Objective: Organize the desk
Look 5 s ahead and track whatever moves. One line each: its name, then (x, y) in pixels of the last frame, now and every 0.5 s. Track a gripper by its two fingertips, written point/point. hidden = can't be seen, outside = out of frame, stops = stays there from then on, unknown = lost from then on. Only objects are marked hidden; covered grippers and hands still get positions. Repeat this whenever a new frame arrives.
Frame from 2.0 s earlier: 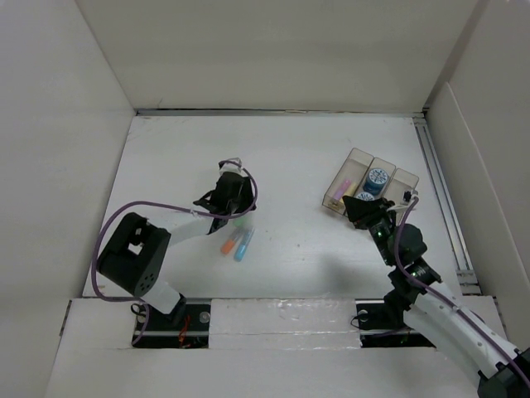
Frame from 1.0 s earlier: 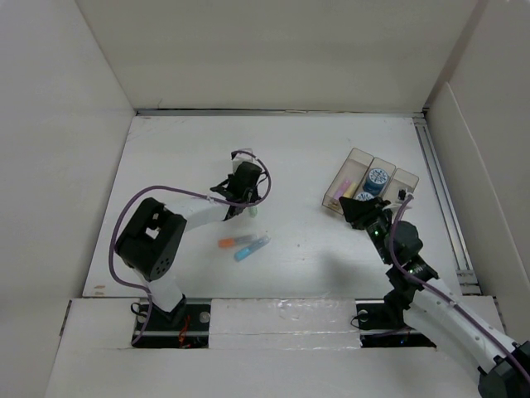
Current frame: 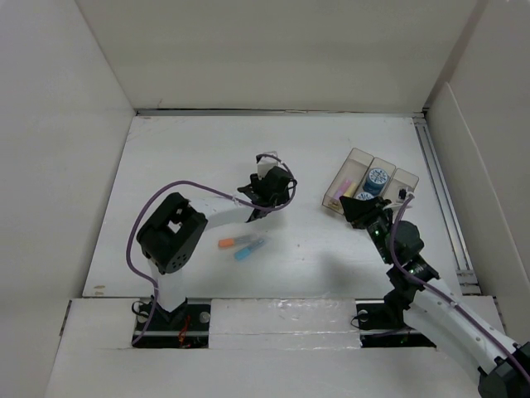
green highlighter: hidden hidden hidden hidden (345, 172) (345, 184) (346, 190) stops
robot's left gripper: (267, 195)/(283, 193) (257, 198)/(271, 195) (263, 199)/(269, 198) (289, 189)/(294, 189) (342, 164)/(347, 165) (341, 174)/(352, 176) (305, 187)/(316, 189) (260, 225)/(273, 229) (250, 238)/(263, 241) (251, 243)/(262, 245) (262, 239)/(270, 240)
robot's right gripper: (341, 196)/(344, 197) (339, 197)/(343, 198) (339, 197)/(342, 198) (343, 195)/(346, 195) (357, 191)/(360, 192) (353, 193)/(356, 194) (353, 194)/(353, 194) (340, 195)/(345, 196) (335, 197)/(340, 198) stops

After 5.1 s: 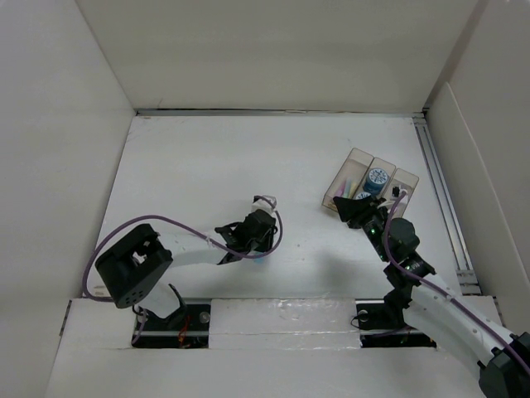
blue highlighter: (262, 246) (270, 244) (286, 222) (317, 185) (338, 182) (342, 185) (336, 189) stops
robot's left gripper: (265, 239)/(273, 241) (274, 237)/(277, 238) (289, 214)/(294, 215) (318, 176)/(323, 177) (344, 170)/(349, 171) (347, 172)/(359, 176) (289, 165)/(304, 165) (246, 206)/(266, 208) (240, 226)/(260, 228) (240, 231)/(259, 233) (238, 238)/(262, 241)
robot's right gripper: (334, 197)/(340, 198) (336, 196)/(341, 197) (340, 195)/(345, 196) (345, 193)/(350, 195) (346, 193)/(351, 194) (345, 193)/(350, 194) (344, 193)/(350, 195) (337, 197)/(342, 198) stops

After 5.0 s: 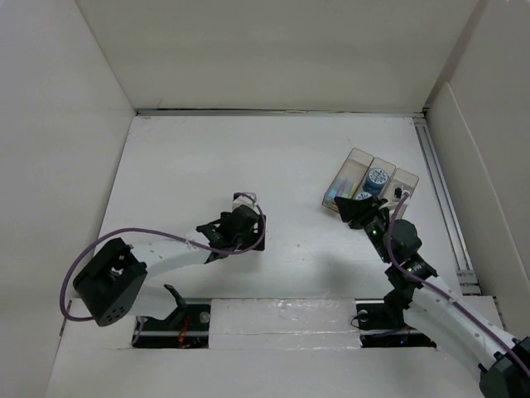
orange highlighter: hidden (243, 256) (249, 256) (271, 230) (300, 192) (325, 177) (345, 171) (346, 176) stops
robot's left gripper: (238, 237)/(262, 240) (246, 241)/(260, 243) (253, 239)/(260, 240) (272, 216)/(279, 217) (302, 177)/(308, 178) (339, 154)/(345, 155) (352, 150)/(357, 150) (348, 153)/(362, 155) (335, 153)/(353, 155) (280, 154)/(300, 157) (207, 190)/(224, 187)
robot's right gripper: (335, 197)/(341, 198) (335, 196)/(341, 198) (335, 197)/(341, 198) (336, 196)/(342, 197) (343, 194)/(348, 195) (343, 194)/(348, 195) (344, 194)/(349, 195) (341, 195)/(347, 196) (342, 195)/(347, 196) (341, 195)/(346, 196) (348, 193)/(348, 193)

